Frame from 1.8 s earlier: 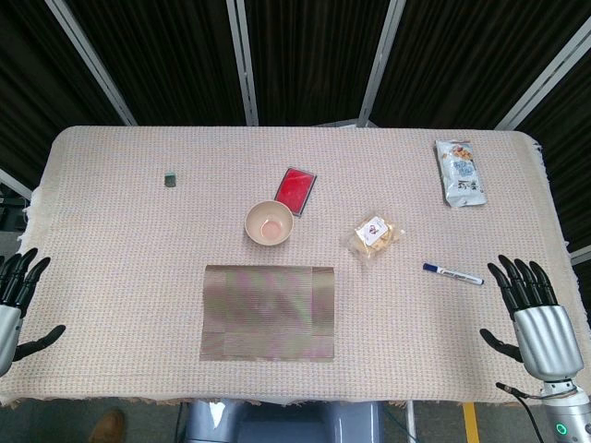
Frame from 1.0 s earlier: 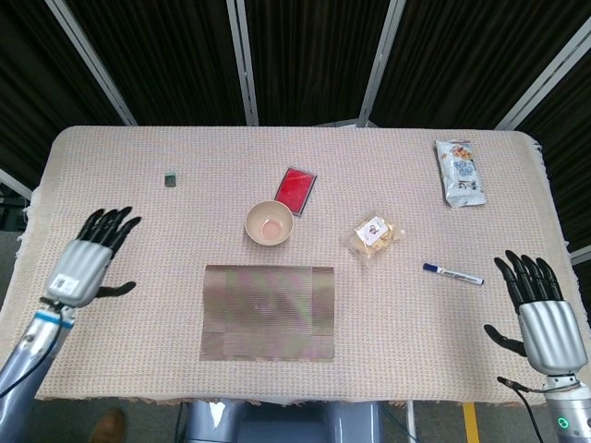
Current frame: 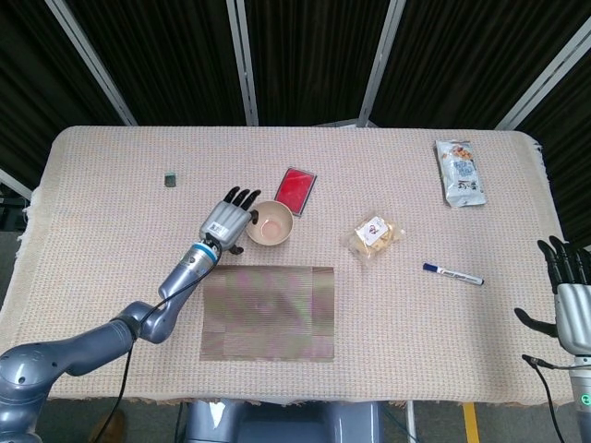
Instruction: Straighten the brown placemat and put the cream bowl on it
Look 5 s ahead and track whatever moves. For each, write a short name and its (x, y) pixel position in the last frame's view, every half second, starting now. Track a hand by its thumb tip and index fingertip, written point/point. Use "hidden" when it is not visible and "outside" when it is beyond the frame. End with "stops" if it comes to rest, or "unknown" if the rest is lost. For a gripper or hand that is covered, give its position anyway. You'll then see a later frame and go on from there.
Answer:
cream bowl: (269, 222) (272, 221) (238, 198) (138, 209) (133, 232) (135, 238) stops
left robot hand: (242, 250)/(255, 221) (257, 242)/(259, 233) (227, 223)/(226, 217) (132, 238)/(131, 229) (126, 258)/(125, 252) (138, 265)/(144, 236) (162, 295)/(175, 256) (195, 347)/(216, 317) (199, 356)/(219, 329) (203, 357)/(223, 332) (205, 353)/(224, 330)
right robot hand: (516, 310)/(539, 242) (525, 311)/(551, 242) (517, 315)/(540, 246) (500, 321)/(516, 252) (499, 321)/(513, 253) (498, 322)/(513, 254) (498, 322)/(513, 254) (501, 321)/(516, 254) stops

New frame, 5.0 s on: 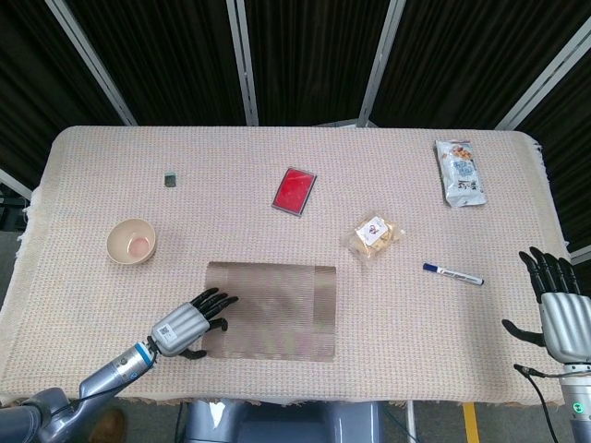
brown placemat: (269, 312) (270, 311) (270, 311) (270, 311) (269, 310) (267, 304) (268, 291) (260, 274) stops
left robot hand: (205, 353)/(224, 330) (209, 349)/(223, 333) (211, 344)/(219, 335) (214, 338)/(217, 336) (224, 312)/(228, 310) (238, 243)/(241, 239) (223, 204)/(225, 199) (191, 199)/(193, 186) (164, 218)/(157, 163) (95, 277)/(76, 209) (70, 294)/(49, 225)
right robot hand: (503, 321)/(520, 253) (503, 321)/(520, 253) (504, 321)/(520, 253) (504, 320)/(521, 253) (503, 320)/(521, 252) (502, 318)/(520, 250) (510, 315)/(530, 248) (509, 316)/(529, 249) (491, 322)/(500, 254) (429, 337)/(408, 276) (378, 343)/(343, 293)

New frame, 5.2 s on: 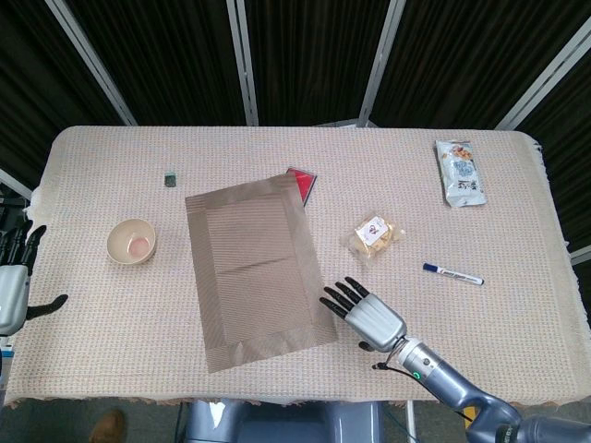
brown placemat: (260, 272) (260, 272) (260, 272) (260, 272) (258, 271) (268, 290) (291, 300) (315, 287) (327, 265) (325, 258) (326, 258)
left robot hand: (66, 296)/(44, 227) (64, 293)/(43, 224) (65, 293)/(45, 225) (65, 294)/(46, 226) (64, 294)/(45, 225) (62, 293)/(42, 225) (63, 295)/(45, 227) (60, 295)/(41, 227) (57, 295)/(37, 228) (69, 294)/(53, 227) (139, 318)/(150, 266)
right robot hand: (360, 344)/(320, 299) (350, 342)/(309, 301) (342, 341)/(302, 299) (334, 341)/(296, 297) (322, 335)/(291, 298) (301, 316)/(285, 288) (342, 325)/(321, 297) (347, 281)/(325, 266) (344, 240)/(318, 226) (368, 220)/(342, 196) (467, 291)/(472, 225)

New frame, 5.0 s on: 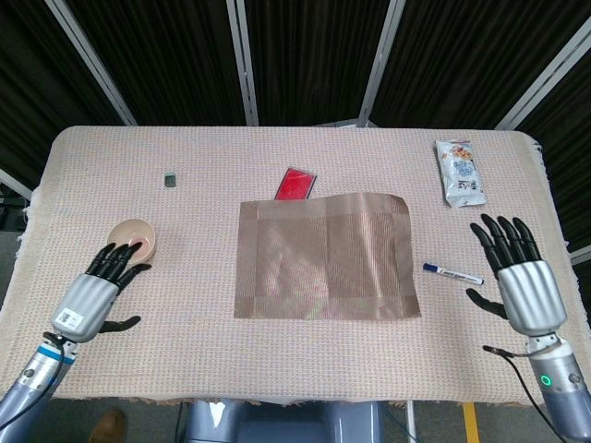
brown placemat: (326, 258) (326, 258) (326, 258) (326, 258) (326, 258) (326, 258) (326, 258) (320, 268) (302, 286) (282, 301) (271, 308)
left robot hand: (139, 318)/(150, 266) (197, 330)/(217, 284) (223, 317)/(242, 281) (233, 319)/(250, 286) (239, 319)/(256, 289) (243, 317)/(259, 293) (248, 308)/(261, 292) (246, 318)/(249, 310) (225, 340)/(229, 334) (198, 354)/(202, 346) (183, 357)/(188, 350)
right robot hand: (467, 291)/(472, 225) (471, 321)/(481, 258) (470, 316)/(481, 251) (469, 317)/(478, 252) (472, 317)/(482, 253) (472, 317)/(485, 252) (474, 316)/(487, 251) (472, 316)/(486, 250) (471, 318)/(485, 253) stops

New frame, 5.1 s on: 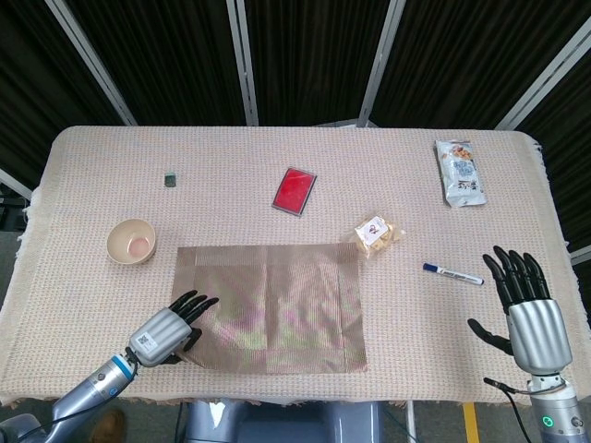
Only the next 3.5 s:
cream bowl: (131, 241) (131, 241) (131, 241) (131, 241) (132, 240) (140, 239) (214, 262) (259, 289)
left robot hand: (181, 357)/(186, 350) (173, 346)/(199, 288) (112, 288)/(118, 240) (107, 278)/(109, 242) (119, 266)/(118, 254) (140, 265)/(139, 260) (202, 288)/(203, 283) (242, 312)/(244, 307)
right robot hand: (469, 320)/(484, 256) (470, 321)/(486, 256) (470, 321)/(485, 257) (471, 318)/(486, 254) (475, 315)/(490, 251) (474, 315)/(490, 250) (478, 315)/(495, 249) (487, 314)/(508, 248)

